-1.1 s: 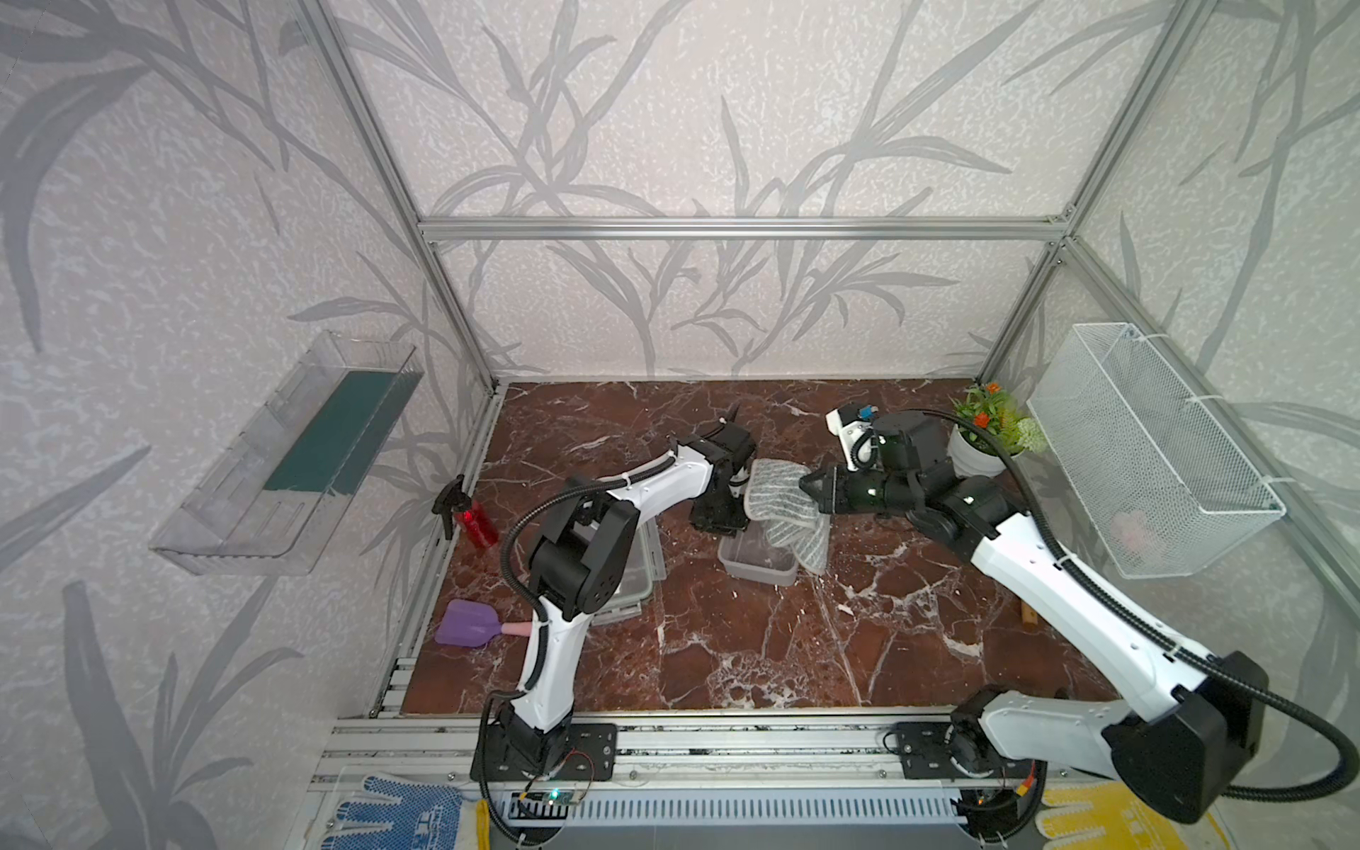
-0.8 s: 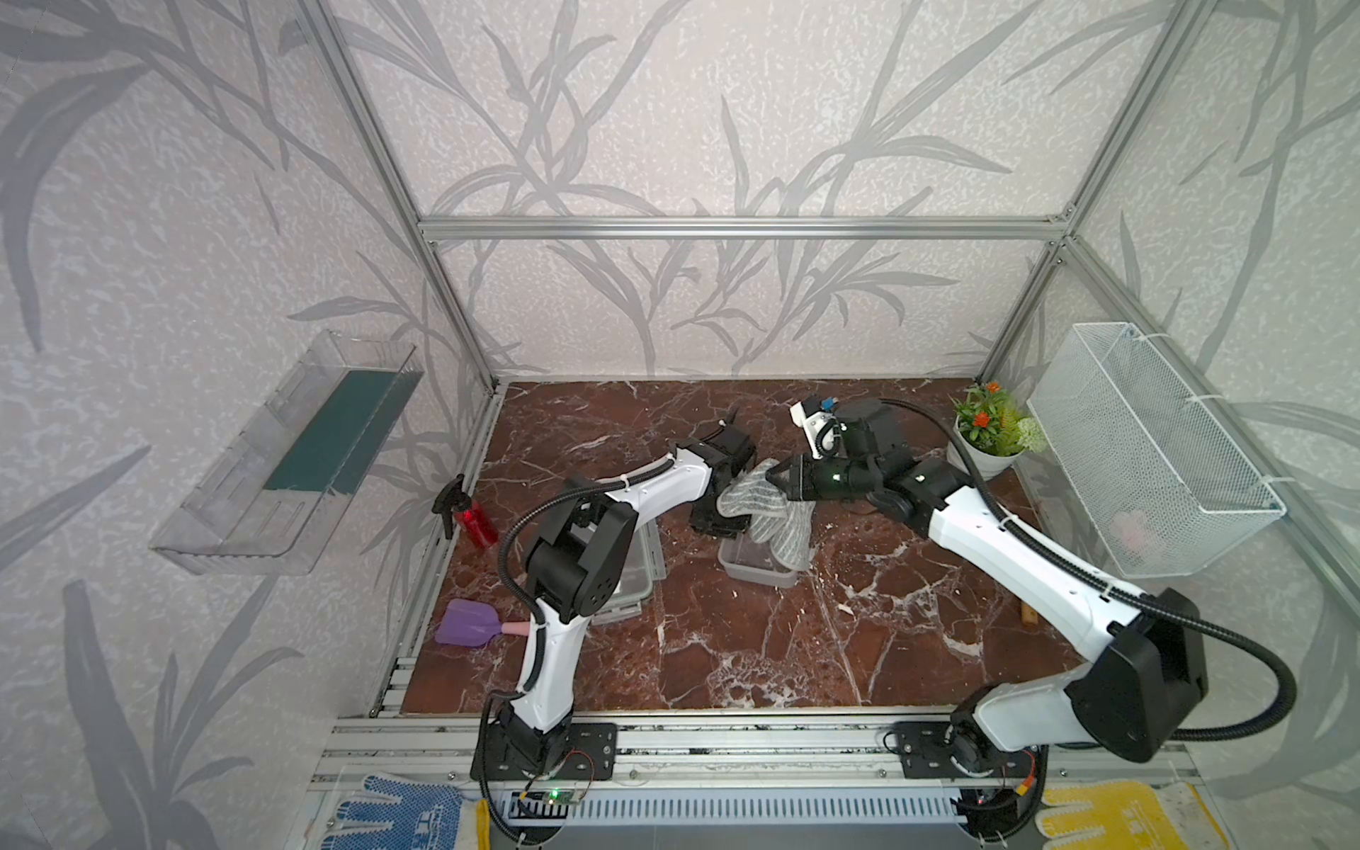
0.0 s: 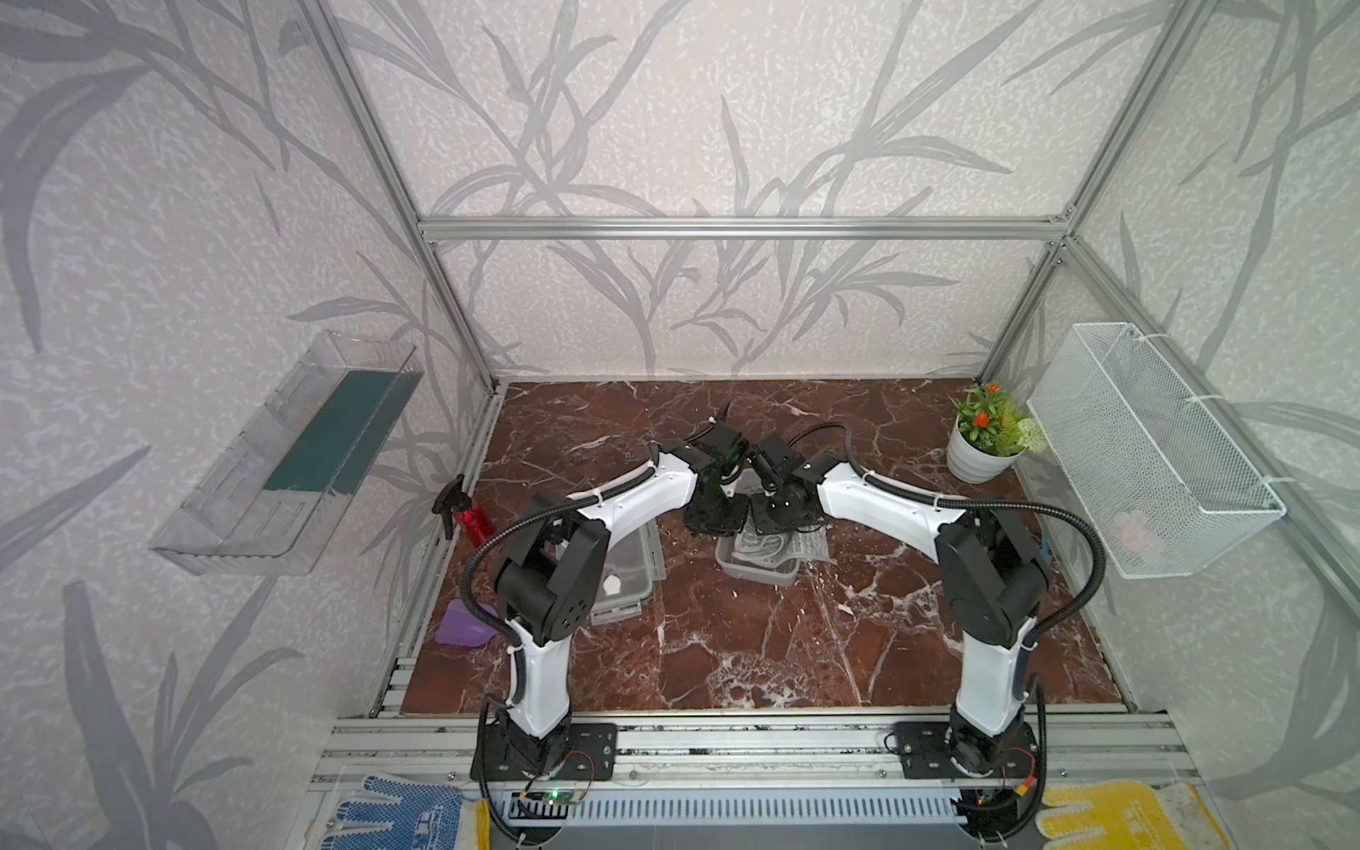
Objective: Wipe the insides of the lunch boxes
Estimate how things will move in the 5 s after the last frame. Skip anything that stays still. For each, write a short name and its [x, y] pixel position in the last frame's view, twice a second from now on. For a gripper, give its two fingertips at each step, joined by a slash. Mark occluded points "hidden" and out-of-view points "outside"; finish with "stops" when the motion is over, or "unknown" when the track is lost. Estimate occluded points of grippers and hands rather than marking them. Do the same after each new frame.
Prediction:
grey striped cloth: [776, 540] [774, 525] [773, 524] [776, 529] [789, 515] [790, 501] [765, 494] [767, 479] [808, 482] [854, 505] [865, 522]
clear plastic lunch box: [759, 544] [757, 541] [757, 533] [762, 522] [772, 513] [769, 507] [754, 505] [750, 516] stops
robot's left gripper: [733, 533]/[735, 533] [733, 533]/[734, 533] [728, 524]/[729, 524] [727, 505]/[728, 505] [736, 494]/[737, 494] [737, 507]/[738, 507] [718, 507]/[719, 507] [717, 514]/[718, 514] [712, 527]/[713, 527] [706, 522]/[710, 522] [682, 520]/[727, 520]
robot's right gripper: [769, 521]/[772, 521] [760, 487]/[762, 487] [739, 508]/[741, 509] [744, 519]/[746, 519] [766, 491]/[769, 490] [794, 473]/[796, 473] [746, 456]/[748, 457] [756, 454]/[758, 455] [828, 448]/[830, 448] [870, 477]/[872, 478] [840, 483]/[889, 500]

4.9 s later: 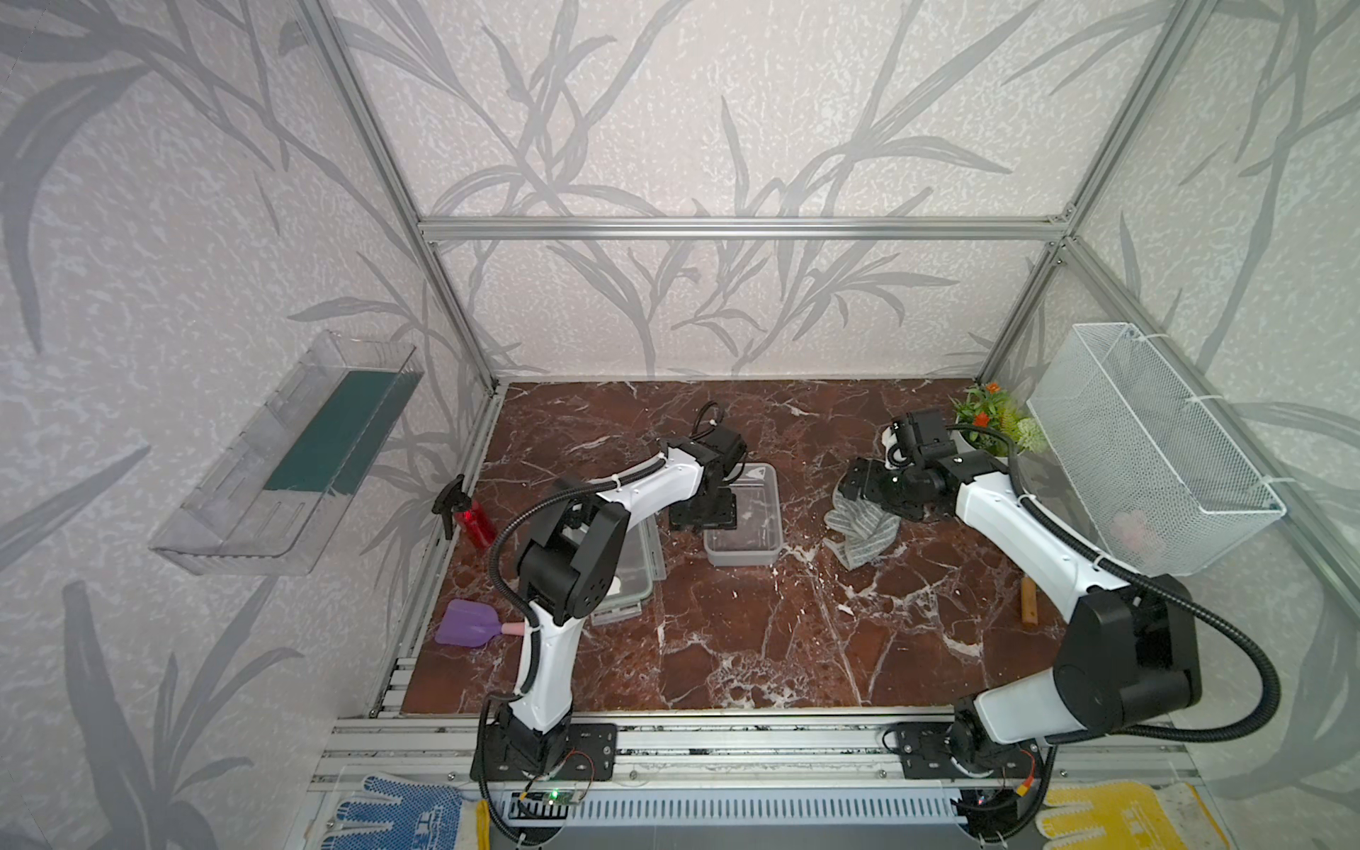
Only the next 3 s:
robot's left gripper: [686, 526]/[724, 525] [659, 448]/[715, 447] [524, 494]/[583, 482] [491, 529]/[544, 506] [510, 521]/[561, 502] [524, 506]/[575, 493] [526, 503]/[577, 492]
robot's right gripper: [841, 485]/[886, 502] [862, 456]/[913, 469] [865, 517]/[918, 520] [875, 507]/[927, 502] [871, 510]/[922, 504] [869, 495]/[920, 488] [869, 496]/[919, 489]

